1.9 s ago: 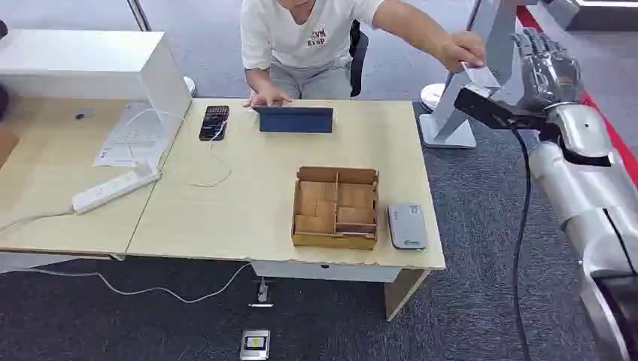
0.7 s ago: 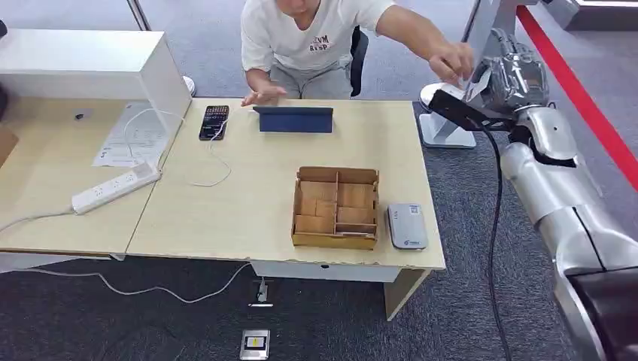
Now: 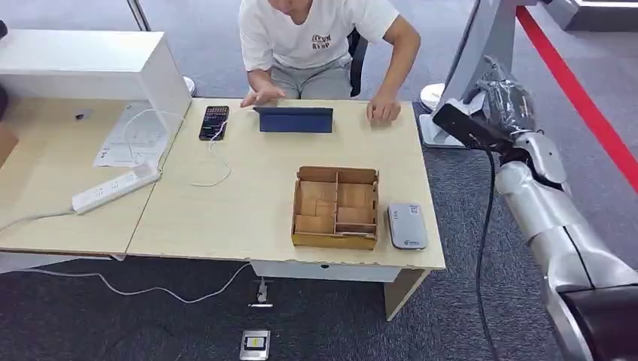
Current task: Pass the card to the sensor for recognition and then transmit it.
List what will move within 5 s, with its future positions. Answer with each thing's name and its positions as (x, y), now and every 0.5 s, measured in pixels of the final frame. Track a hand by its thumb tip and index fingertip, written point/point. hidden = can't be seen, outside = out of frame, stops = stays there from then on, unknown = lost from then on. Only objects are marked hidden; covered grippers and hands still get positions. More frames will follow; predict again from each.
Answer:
white ID card: (473, 106) (448, 171) (434, 200) (422, 215) (416, 220) (415, 208) (422, 171) (429, 133) (430, 107) (410, 114) (431, 117)
robot hand: (475, 111)/(473, 94) (451, 176)/(448, 164) (437, 205)/(432, 193) (425, 219)/(420, 208) (419, 224)/(413, 214) (418, 211)/(412, 201) (424, 174)/(417, 163) (430, 136)/(423, 125) (430, 112)/(423, 100) (412, 119)/(405, 108) (433, 124)/(427, 113)
human hand on the left: (285, 96)/(256, 104) (285, 96)/(255, 104) (285, 96)/(260, 102) (289, 100)/(268, 105) (284, 97)/(270, 101) (281, 96)/(271, 98) (283, 100)/(272, 100) (284, 103)/(273, 102) (284, 103)/(271, 101) (277, 101)/(263, 101) (276, 104)/(263, 103)
human hand on the right: (370, 118)/(378, 122) (365, 118)/(372, 122) (364, 118)/(371, 122) (364, 119)/(371, 123) (364, 119)/(371, 123) (364, 120)/(371, 124) (364, 120)/(371, 124) (364, 120)/(371, 124) (364, 119)/(371, 123) (365, 119)/(372, 123) (419, 115)/(429, 111)

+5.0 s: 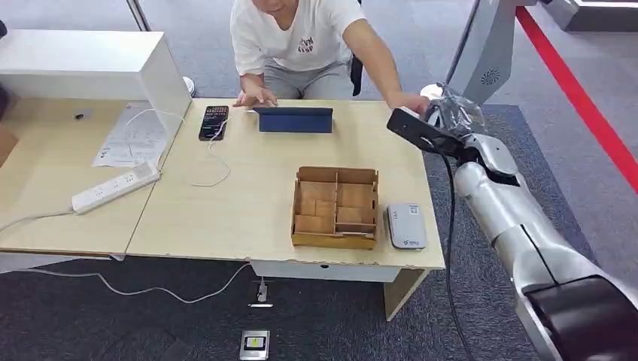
white ID card: (431, 117) (401, 121) (378, 124) stops
robot hand: (433, 124)/(427, 113) (436, 117)/(437, 94) (436, 119)/(444, 85) (425, 156)/(434, 114) (413, 194)/(424, 143) (399, 221)/(413, 169) (388, 219)/(400, 174) (374, 230)/(381, 180) (359, 245)/(358, 179) (363, 237)/(374, 179) (363, 241)/(375, 186)
human hand on the left: (276, 104)/(263, 103) (273, 101)/(265, 103) (270, 100)/(266, 104) (271, 101)/(267, 104) (271, 101)/(268, 104) (271, 102)/(268, 105) (279, 102)/(276, 105) (284, 103)/(281, 107) (284, 99)/(275, 101) (282, 99)/(259, 98) (283, 98)/(256, 100)
human hand on the right: (419, 115)/(429, 111) (396, 115)/(405, 115) (378, 115)/(386, 118) (377, 117)/(385, 120) stops

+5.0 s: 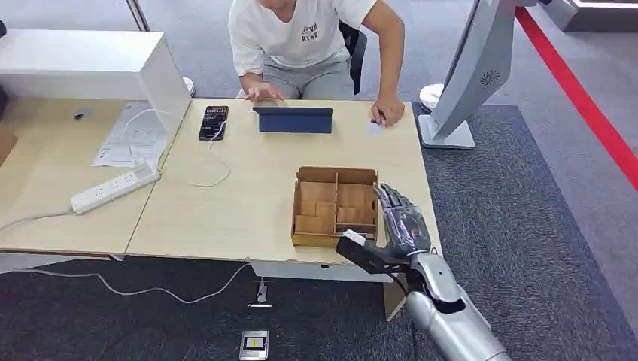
tan patterned card: hidden (354, 234) (354, 234) (354, 234) (354, 234) (354, 234) (354, 234) (354, 234) (353, 236) (357, 234) (366, 219)
robot hand: (363, 241)/(375, 186) (359, 243)/(371, 191) (347, 244)/(353, 191) (343, 246)/(346, 193) (345, 248)/(351, 198) (346, 248)/(353, 199) (345, 249)/(350, 200) (347, 249)/(347, 207) (351, 247)/(350, 223) (357, 239)/(359, 229) (367, 224)/(369, 212)
human hand on the right: (379, 121)/(386, 125) (379, 121)/(386, 125) (379, 121)/(386, 125) (379, 121)/(386, 125) (379, 121)/(386, 125) (379, 121)/(386, 125) (379, 121)/(386, 125) (379, 121)/(386, 125) (379, 121)/(386, 125) (377, 117)/(385, 123) (373, 109)/(382, 118)

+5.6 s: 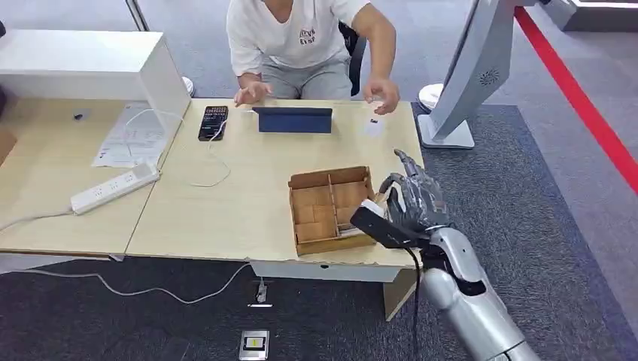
tan patterned card: (377, 202) (409, 113) (416, 106) (374, 106) (362, 110) (360, 116) (358, 123) (358, 123) (358, 123) (351, 104) (338, 85)
robot hand: (380, 206)/(382, 191) (412, 118)/(413, 99) (419, 111)/(418, 96) (421, 118)/(418, 77) (461, 134)/(478, 105) (510, 152)/(553, 147) (559, 170)/(628, 189) (564, 234)/(631, 254) (563, 334)/(623, 344) outside outside
human hand on the left: (270, 92)/(253, 98) (271, 92)/(253, 99) (271, 92)/(252, 99) (270, 92)/(251, 99) (271, 93)/(249, 98) (271, 94)/(247, 98) (272, 95)/(244, 98) (271, 94)/(243, 98) (332, 76)/(337, 82) (345, 95)/(351, 103) (338, 80)/(339, 85)
human hand on the right: (368, 100)/(378, 112) (397, 95)/(407, 93) (408, 102)/(417, 97) (372, 102)/(378, 104) (353, 122)/(359, 128) (340, 148)/(349, 157) (328, 174)/(338, 185) (322, 172)/(340, 182) (380, 120)/(405, 130) (373, 117)/(397, 131) (368, 114)/(394, 129)

